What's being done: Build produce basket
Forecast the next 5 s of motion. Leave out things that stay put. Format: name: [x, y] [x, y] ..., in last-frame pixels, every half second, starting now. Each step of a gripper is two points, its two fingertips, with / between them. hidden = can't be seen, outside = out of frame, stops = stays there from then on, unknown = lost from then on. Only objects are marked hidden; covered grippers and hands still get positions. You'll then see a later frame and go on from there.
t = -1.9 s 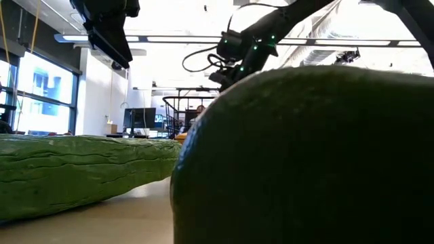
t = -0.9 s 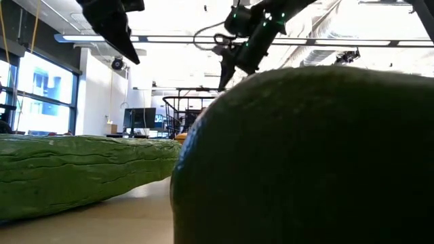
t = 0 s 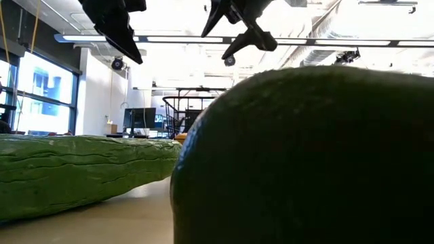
dark green avocado: [313, 160] [313, 160] [313, 160] [313, 160] [313, 160] [313, 160] [314, 161] [317, 164] [306, 147] [293, 126] [230, 55]
robot's left gripper: [142, 64]/[140, 59] [134, 63]/[132, 52] [109, 57]/[102, 40] [96, 50]/[86, 28] [99, 51]/[90, 31] [100, 51]/[91, 31] [100, 51]/[91, 31] [100, 51]/[91, 31] [100, 51]/[91, 31] [104, 55]/[97, 40] [117, 54]/[114, 47]
robot's right gripper: [205, 39]/[222, 57] [203, 9]/[223, 35] outside/[243, 6] outside/[274, 1] outside outside/[290, 23] outside/[319, 82] outside/[345, 191] [344, 187]/[328, 218] [269, 109]/[280, 161] [202, 19]/[215, 52]

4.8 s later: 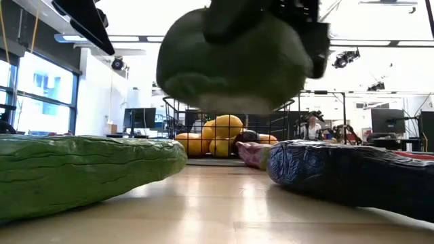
dark green avocado: [234, 60] [224, 48] [235, 61] [248, 88] [253, 114] [256, 130] [257, 134] stops
robot's left gripper: [114, 55]/[109, 45] [117, 54]/[114, 47] [131, 40]/[133, 37] [137, 42]/[140, 43] [142, 43]/[148, 43] [141, 46]/[150, 45] [136, 47]/[149, 44] [134, 59]/[150, 49] [117, 84]/[139, 77] [90, 94]/[115, 90] [59, 91]/[92, 88]
robot's right gripper: [219, 47]/[235, 88] [202, 31]/[212, 47] [233, 59]/[241, 63] [248, 93]/[254, 93] [250, 121]/[257, 120] [254, 123]/[264, 121] [249, 105]/[258, 104] [248, 97]/[256, 96] [254, 92]/[262, 92] stops

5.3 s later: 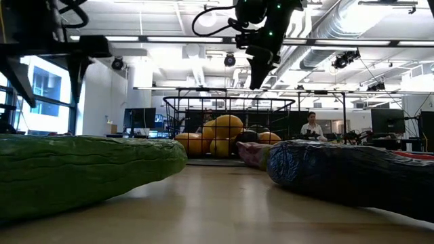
red grape bunch: [58, 148] [58, 148] [58, 148] [58, 148] hidden [71, 119] [112, 91] [154, 63] [182, 63] [189, 86] [191, 93]
robot's left gripper: [36, 108]/[76, 105] [24, 131]/[67, 130] [26, 153]/[68, 153] [38, 160]/[64, 163] [66, 156]/[66, 156] [86, 125]/[86, 125] [145, 70]/[146, 70] [177, 55]/[177, 54] [196, 60]/[196, 60] [200, 90]/[200, 90] [201, 91]/[202, 90]
robot's right gripper: [252, 89]/[257, 88] [249, 88]/[253, 86] [247, 87]/[252, 86] [251, 86]/[256, 84] [257, 61]/[266, 64] [263, 52]/[274, 57] [263, 52]/[274, 58] [261, 57]/[272, 61] [266, 63]/[278, 66] stops

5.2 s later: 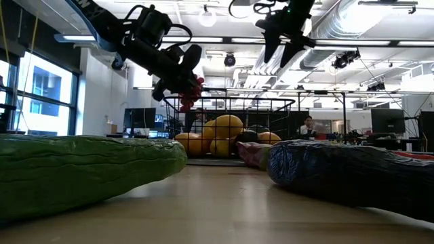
red grape bunch: [191, 94] [192, 103] [193, 113] [199, 126] stops
robot's left gripper: [200, 92]/[202, 90] [199, 96]/[206, 91] [195, 99]/[202, 94] [189, 103]/[197, 98] [193, 85]/[200, 78] [194, 82]/[200, 74] [195, 80]/[202, 70] [190, 56]/[199, 44] [172, 44]/[183, 32] [167, 47]/[178, 35] [168, 47]/[178, 35]
robot's right gripper: [266, 63]/[280, 67] [265, 61]/[280, 67] [263, 57]/[279, 64] [264, 54]/[282, 61] [282, 41]/[302, 51] [336, 25]/[353, 37] outside/[432, 6] outside outside outside outside

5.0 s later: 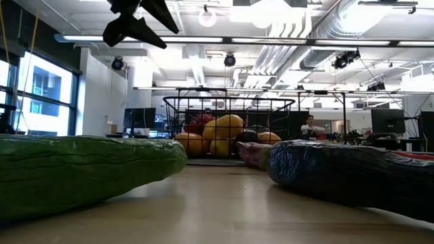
green grape bunch: hidden hidden hidden hidden hidden [214, 67] [205, 79] [195, 91] [186, 104] [186, 115] [186, 117]
robot's left gripper: [168, 47]/[178, 35] [168, 46]/[177, 36] [167, 44]/[176, 38] [168, 45]/[174, 43] [162, 38]/[168, 34] [156, 42]/[163, 38] [154, 45]/[162, 41] [154, 45]/[162, 42] [158, 45]/[165, 40] [154, 52]/[160, 45] [148, 55]/[156, 40]
robot's right gripper: outside outside outside [389, 66]/[388, 68] [241, 60]/[243, 62] [198, 60]/[200, 62] [195, 63]/[197, 64] [187, 89]/[189, 90] [181, 90]/[190, 98] [191, 71]/[202, 81] [204, 35]/[215, 48]

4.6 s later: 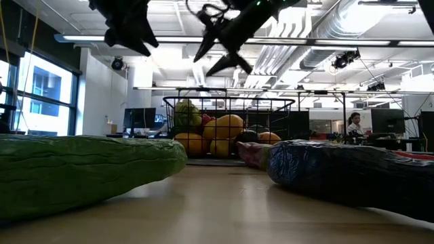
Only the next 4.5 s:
robot's left gripper: [151, 55]/[158, 47] [148, 52]/[155, 36] [140, 58]/[149, 38] [116, 81]/[132, 57] [84, 95]/[106, 55] [53, 38]/outside [63, 72]/[91, 21] [79, 119]/[109, 75] [60, 156]/[87, 121] [50, 190]/[75, 166]
robot's right gripper: [194, 64]/[205, 75] [207, 32]/[218, 45] [224, 40]/[237, 52] [237, 48]/[249, 58] [243, 52]/[255, 61] [245, 49]/[257, 58] [247, 44]/[258, 53] stops

